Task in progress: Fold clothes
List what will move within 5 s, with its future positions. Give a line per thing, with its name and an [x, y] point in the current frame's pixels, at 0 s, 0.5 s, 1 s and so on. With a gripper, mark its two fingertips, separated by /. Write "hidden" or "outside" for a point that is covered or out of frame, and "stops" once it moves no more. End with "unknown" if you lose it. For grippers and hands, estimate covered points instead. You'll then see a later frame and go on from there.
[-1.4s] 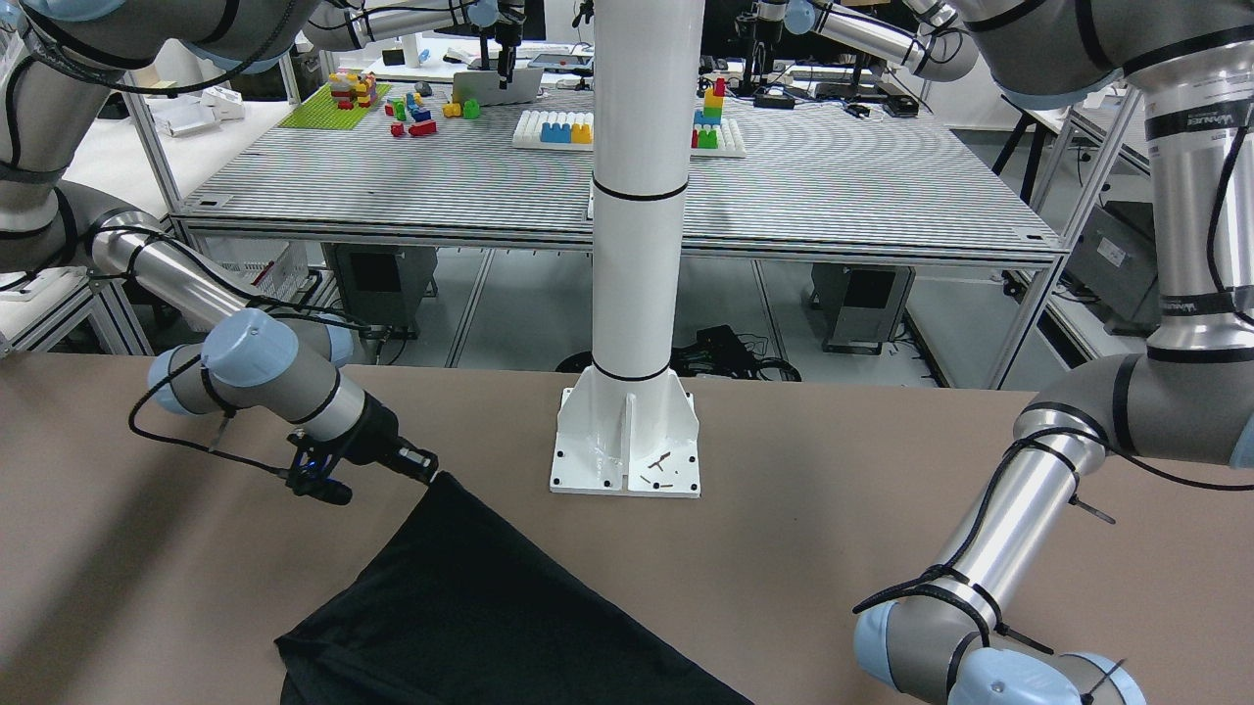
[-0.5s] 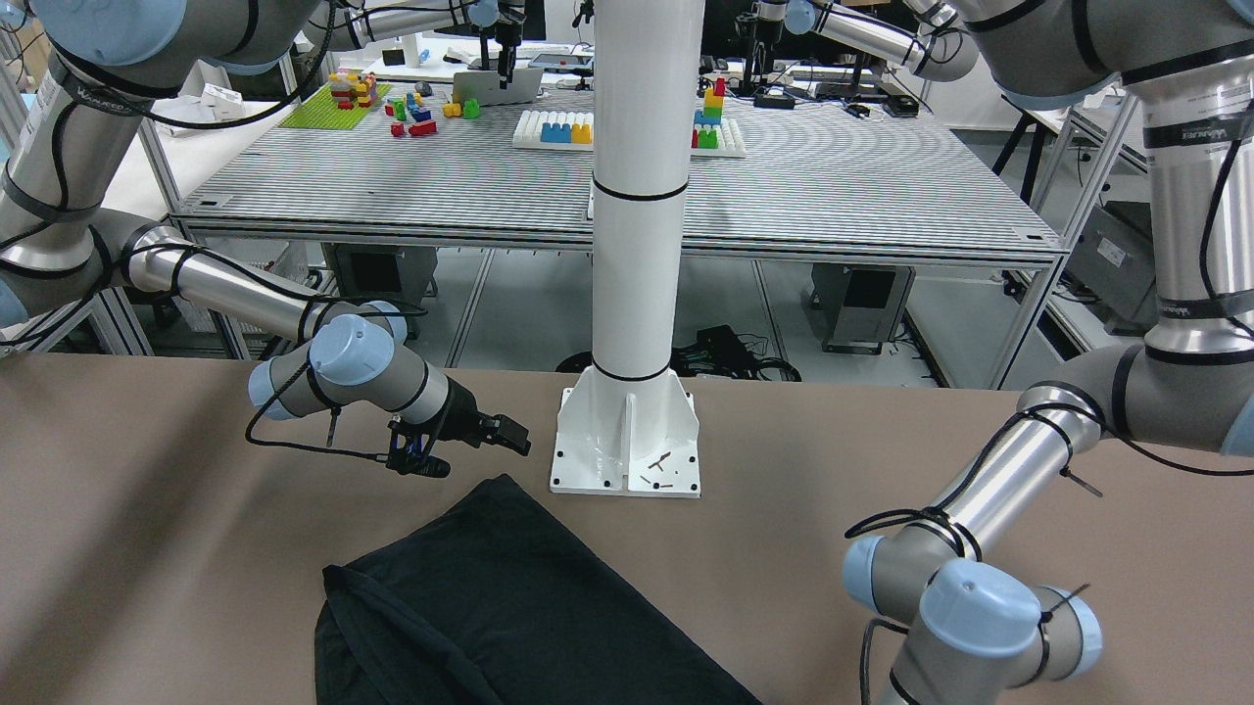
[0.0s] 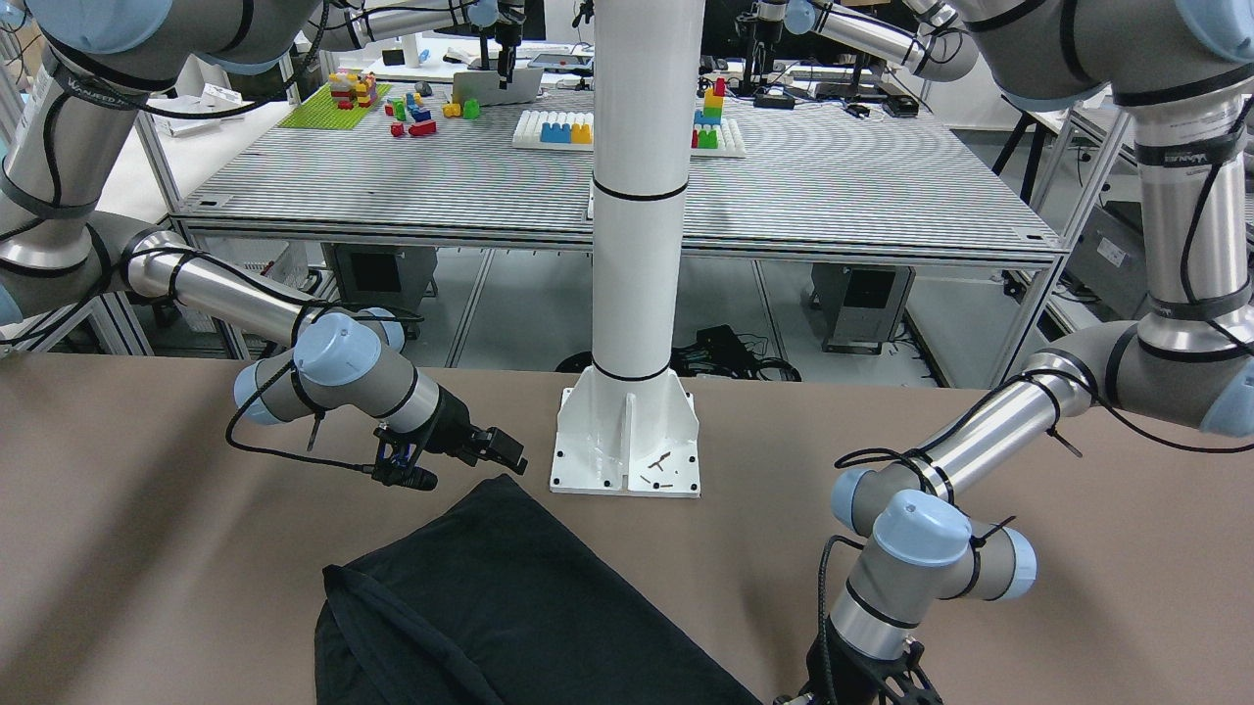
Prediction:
black shirt: [509, 627] [509, 627] [509, 627] [509, 627] [536, 629] [565, 632] [577, 638] [585, 645] stops
left gripper: [521, 472]/[523, 454] [522, 473]/[524, 456] [524, 474]/[524, 457] [525, 476]/[525, 458] [523, 487]/[523, 466] [520, 498]/[520, 474] [528, 524]/[532, 497] [541, 555]/[548, 524] [523, 572]/[557, 553] [499, 585]/[564, 581] [498, 590]/[559, 590]

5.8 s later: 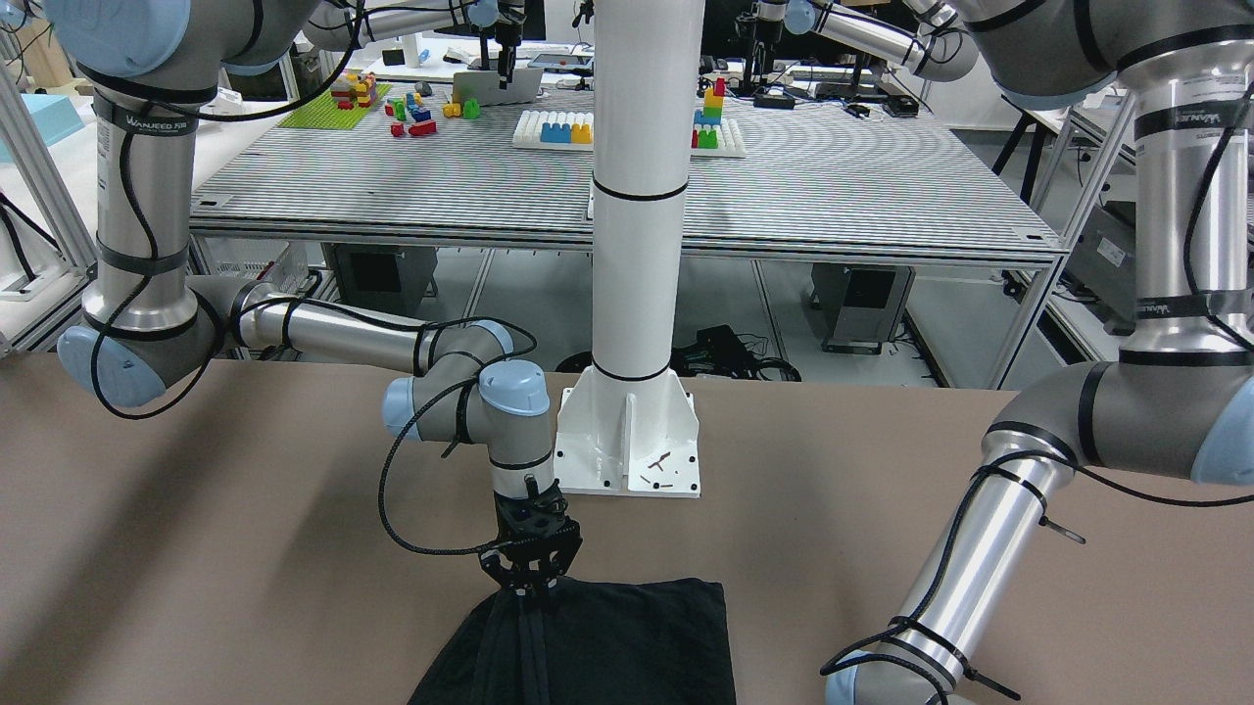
black shirt: [586, 646] [586, 646] [584, 644] [567, 639] [550, 634] stops
left gripper: [513, 591]/[541, 591] [520, 589]/[529, 589] [511, 583]/[521, 583] [479, 576]/[494, 576] [448, 570]/[466, 570] outside outside outside outside outside outside

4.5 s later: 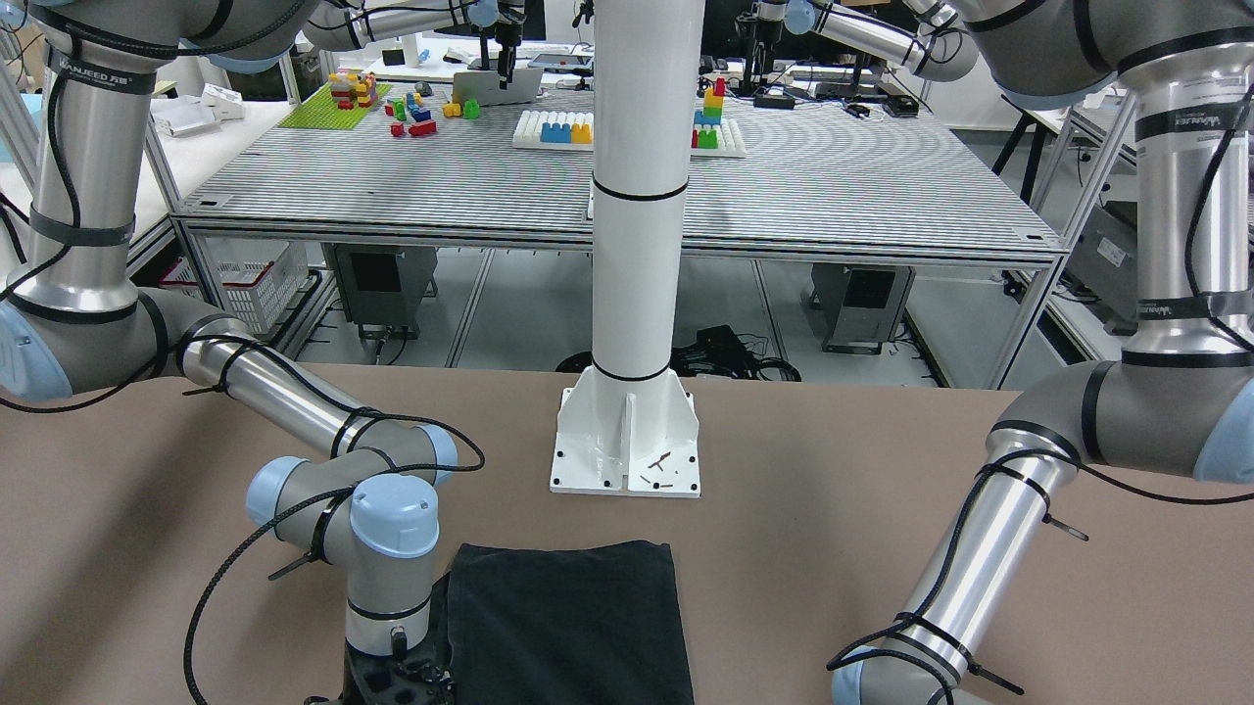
left gripper: outside outside outside outside outside [443, 576]/[494, 587] [452, 569]/[491, 580] [465, 560]/[488, 569] [470, 556]/[487, 562] [475, 552]/[486, 554] [481, 542]/[491, 543]

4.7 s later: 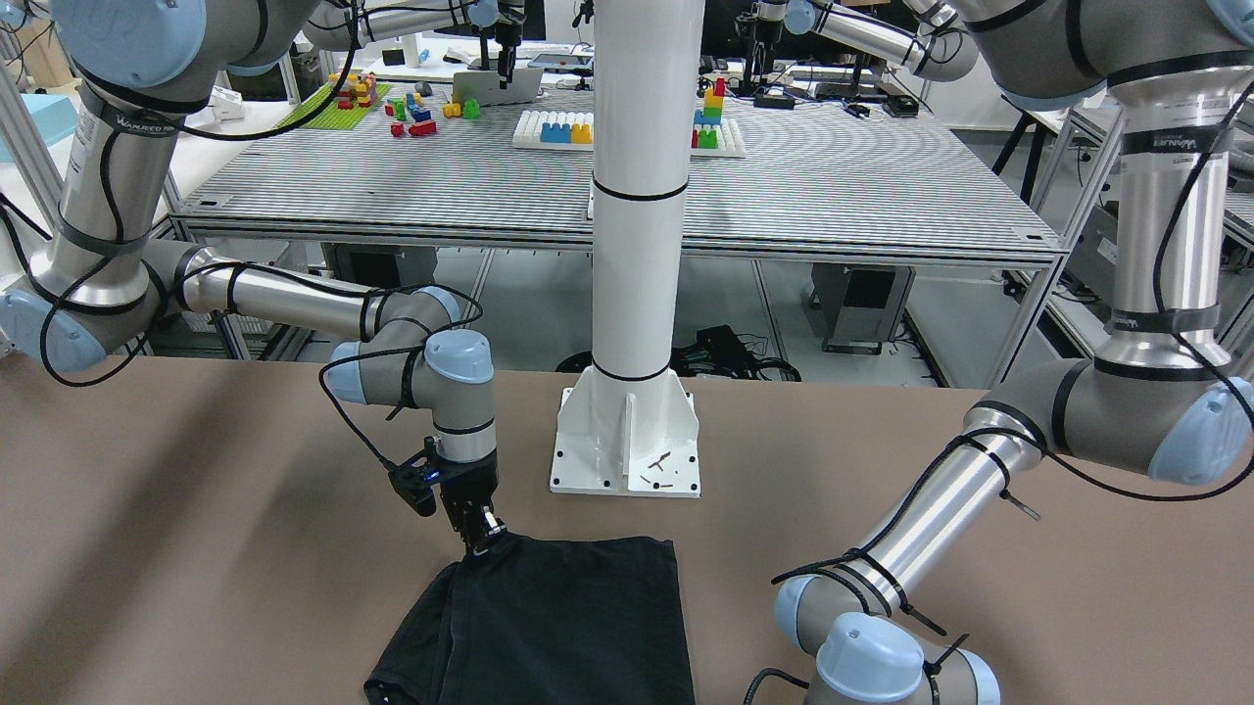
black shirt: [547, 629] [551, 623] [555, 618] [558, 613] [558, 612] [558, 610] [558, 610] [551, 641] [543, 671] [513, 692] [449, 698]
left gripper: [476, 550]/[486, 552] [484, 538]/[493, 539] [491, 526]/[501, 525] [498, 515]/[507, 513] [498, 514]/[507, 512] [498, 512]/[507, 510] [497, 514]/[507, 512] [473, 585]/[484, 583] [449, 657]/[462, 655] [435, 699]/[449, 697] outside
right gripper: outside outside outside [686, 559]/[722, 573] [687, 540]/[713, 550] [687, 520]/[704, 527] [688, 504]/[696, 508] [695, 581]/[706, 583] [701, 658]/[715, 659] [705, 703]/[721, 703] outside

